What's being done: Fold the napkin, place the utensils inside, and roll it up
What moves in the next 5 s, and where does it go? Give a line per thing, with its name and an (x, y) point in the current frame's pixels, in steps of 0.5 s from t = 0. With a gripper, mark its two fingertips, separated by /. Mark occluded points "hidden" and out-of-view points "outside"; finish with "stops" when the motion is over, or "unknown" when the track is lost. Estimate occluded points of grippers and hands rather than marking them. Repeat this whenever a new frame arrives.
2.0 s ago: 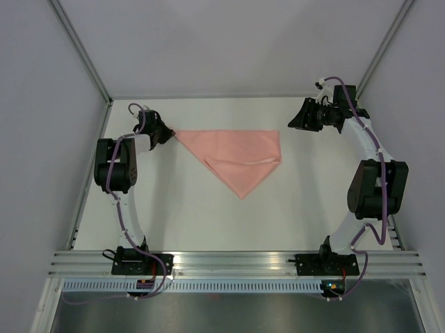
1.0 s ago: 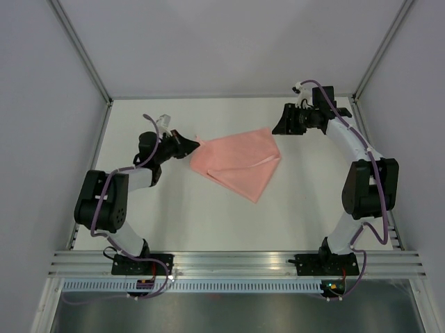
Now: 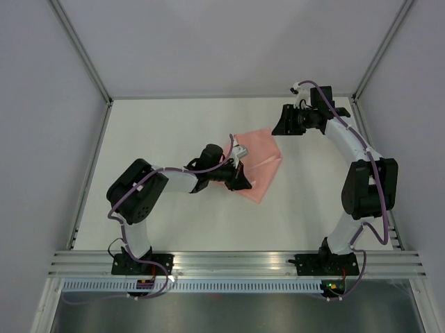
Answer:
robot's left gripper: (252, 187)/(252, 187) (255, 191)/(258, 195) (257, 189)/(261, 195) (222, 142)/(225, 143) (212, 159)/(212, 159) (212, 165)/(212, 165) (209, 175)/(209, 175) (204, 169)/(204, 169) (190, 154)/(200, 153) (188, 145)/(198, 145) (191, 145)/(202, 146)
robot's right gripper: (273, 133)/(280, 133) (271, 134)/(279, 134) (274, 137)/(281, 136) (283, 167)/(288, 166) (283, 173)/(285, 173) (277, 163)/(279, 163) (272, 155)/(274, 155) (274, 155)/(276, 154) (279, 146)/(286, 141) (247, 185)/(254, 170) (242, 189)/(246, 176)

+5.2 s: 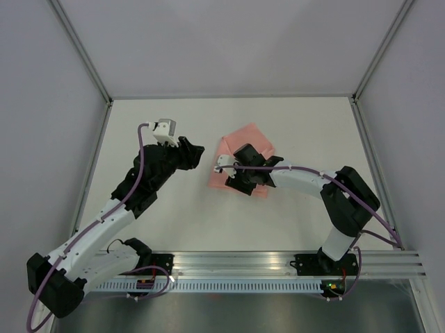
pink napkin: (243, 162) (243, 162) (243, 162) (243, 162) (243, 163) (247, 163) (250, 166) (253, 168) (254, 169) stops
robot's left gripper: (193, 146)/(203, 147) (196, 147)/(206, 148) (198, 148)/(208, 149) (199, 148)/(209, 150) (194, 145)/(203, 147) (196, 154)/(204, 157) (221, 174)/(228, 181) (244, 190)/(248, 201) (250, 189)/(253, 203) (254, 191)/(255, 203) (255, 197)/(255, 201)
robot's right gripper: (241, 189)/(245, 177) (240, 191)/(243, 180) (242, 194)/(244, 184) (241, 191)/(242, 185) (243, 189)/(243, 187) (249, 190)/(249, 189) (252, 192)/(252, 191) (255, 197)/(255, 196) stops

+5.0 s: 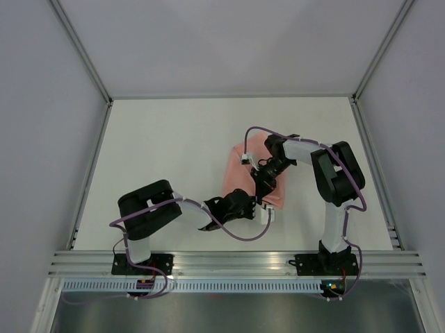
pink napkin: (256, 171) (258, 172) (259, 172) (261, 173) (258, 173) (256, 174) (255, 175) (253, 176) (249, 177) stops
robot's left gripper: (255, 198)/(255, 201) (257, 200)/(257, 200) (257, 200)/(257, 200) (259, 202)/(259, 202) (259, 201)/(259, 201) (257, 199)/(257, 199) (257, 200)/(257, 200) (257, 202)/(257, 202) (255, 201)/(255, 201) (256, 196)/(257, 197) (251, 175)/(251, 176)
robot's right gripper: (257, 199)/(257, 198) (259, 199)/(259, 198) (262, 202)/(263, 195) (277, 185)/(281, 177) (284, 189)/(289, 178) (272, 205)/(273, 191) (263, 208)/(263, 194) (258, 205)/(258, 193) (258, 203)/(258, 200) stops

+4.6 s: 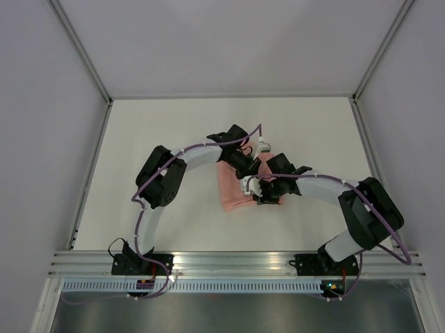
pink napkin: (250, 178) (251, 179) (256, 183) (257, 183) (257, 183) (257, 183) (258, 183) (259, 184) (263, 184) stops
robot's left gripper: (258, 189)/(259, 190) (244, 175)/(245, 175) (243, 181)/(245, 183) (258, 205)/(260, 212) (258, 208)/(260, 218) (261, 207)/(262, 216) (263, 213)/(263, 213) (264, 213)/(264, 213) (265, 213)/(265, 213) (265, 213)/(265, 213) (265, 217)/(265, 217)
robot's right gripper: (258, 203)/(258, 201) (260, 203)/(260, 202) (263, 210)/(263, 209) (264, 212)/(264, 211) (265, 212)/(264, 211) (265, 212)/(265, 211) (265, 212)/(265, 211) (267, 208)/(266, 205) (281, 177)/(283, 170) (273, 211)/(273, 198) (267, 218)/(266, 206)

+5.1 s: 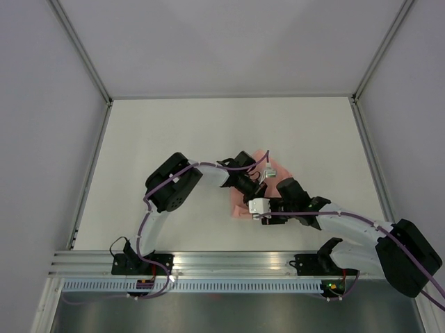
robot's left gripper: (265, 217)/(265, 217) (261, 212)/(262, 214) (254, 200)/(258, 203) (238, 178)/(244, 182) (255, 198)/(260, 207) (260, 206)/(263, 219) (263, 211)/(264, 216) (265, 215)/(265, 215) stops
robot's right gripper: (266, 217)/(265, 207) (263, 214)/(263, 211) (261, 209)/(260, 207) (261, 207)/(260, 205) (266, 215)/(265, 214) (266, 215)/(266, 214) (266, 215)/(266, 214) (268, 215)/(268, 214) (269, 204)/(270, 197) (280, 174)/(285, 167) (284, 183)/(288, 174)

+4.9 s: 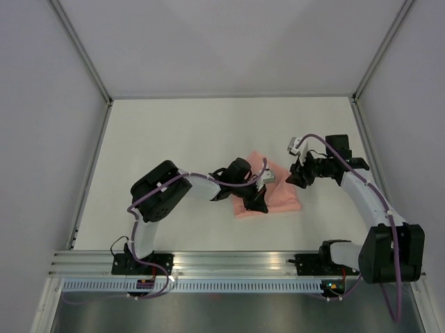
pink napkin: (265, 187) (263, 188) (261, 189) (259, 190) (256, 188) (255, 187) (256, 186) (257, 186) (260, 189) (262, 189) (265, 190)
robot's left gripper: (267, 212)/(267, 212) (265, 214)/(265, 214) (264, 216)/(264, 216) (262, 216)/(263, 217) (256, 210)/(258, 213) (232, 177)/(233, 178) (238, 192)/(244, 198) (251, 206)/(256, 221) (255, 202)/(258, 214) (261, 212)/(262, 216) (263, 212)/(264, 216)
robot's right gripper: (285, 180)/(289, 171) (274, 216)/(274, 205) (267, 219)/(267, 210) (264, 215)/(264, 212) (260, 213)/(260, 211) (260, 212)/(259, 209) (260, 210)/(259, 209) (260, 210)/(260, 209) (262, 214)/(262, 212) (264, 215)/(264, 214) (266, 217)/(266, 213)

